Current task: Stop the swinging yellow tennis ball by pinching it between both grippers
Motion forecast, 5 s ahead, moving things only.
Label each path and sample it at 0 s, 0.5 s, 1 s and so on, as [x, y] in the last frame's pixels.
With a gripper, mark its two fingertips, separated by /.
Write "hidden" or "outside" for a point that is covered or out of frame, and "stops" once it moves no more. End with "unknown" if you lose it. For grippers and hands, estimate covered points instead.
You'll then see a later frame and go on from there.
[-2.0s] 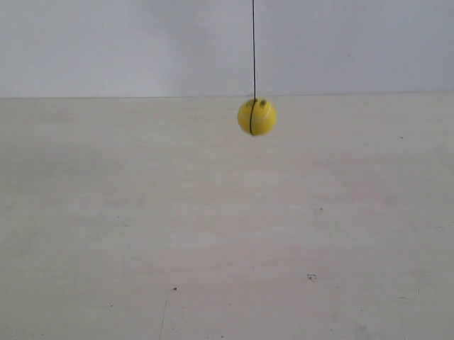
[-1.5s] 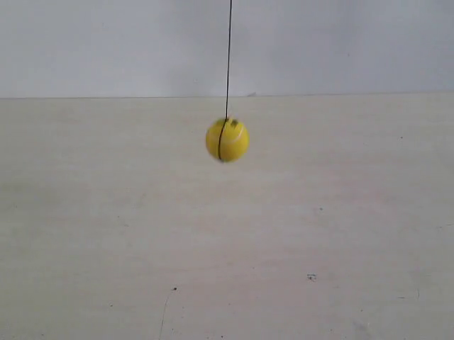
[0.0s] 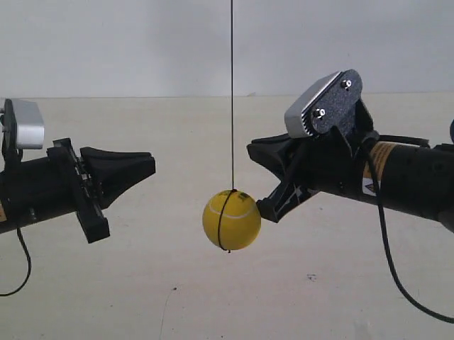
yellow tennis ball: [231, 220] [252, 186] [272, 152] [224, 154] [219, 161] [223, 172] [211, 180] [207, 174] stops
robot's left gripper: [153, 161]/[155, 163] [164, 181]/[165, 184] [187, 190]/[188, 193] [186, 185]/[187, 188] stops
robot's right gripper: [251, 149]/[251, 149] [231, 173]/[231, 173] [236, 170]/[236, 170] [236, 170]/[236, 170] [236, 170]/[236, 170] [236, 170]/[236, 170] [235, 173]/[235, 173] [227, 181]/[227, 181] [227, 181]/[227, 181] [233, 172]/[233, 172] [231, 176]/[231, 176]

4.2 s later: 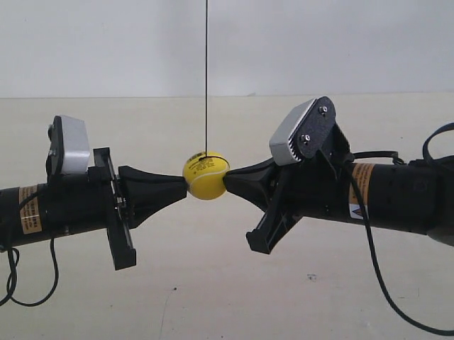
yellow tennis ball: [206, 176] [208, 176] [207, 178] [208, 179] [217, 182] [239, 189] [217, 183] [221, 182] [225, 181] [234, 182] [250, 186]
robot's left gripper: [186, 185]/[187, 188] [186, 185]/[187, 187] [185, 184]/[187, 186] [185, 184]/[187, 186] [181, 175]/[182, 178] [145, 175]/[147, 176] [91, 160]/[94, 160] [32, 112]/[35, 113] outside outside outside
robot's right gripper: [227, 181]/[227, 181] [233, 172]/[233, 172] [229, 178]/[229, 178] [229, 178]/[229, 178] [241, 177]/[241, 177] [296, 166]/[296, 166] [335, 145]/[335, 145] [366, 116]/[366, 116] [416, 99]/[416, 99] outside outside

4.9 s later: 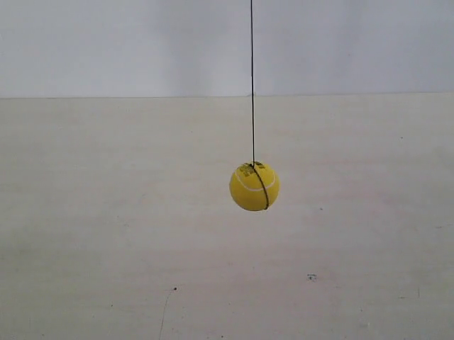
yellow tennis ball: [254, 186] [233, 183] [253, 191] [231, 185] [248, 192] [238, 188] [235, 183] [255, 204] [245, 196] [250, 200] [249, 203]

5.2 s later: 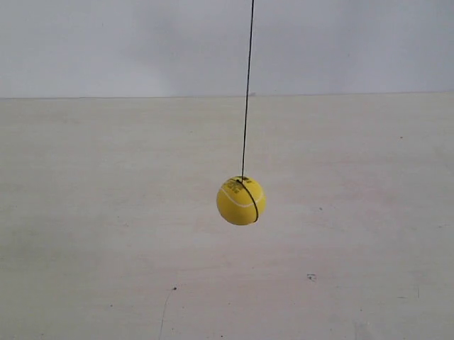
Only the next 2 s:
yellow tennis ball: [241, 200] [252, 203] [251, 206] stops

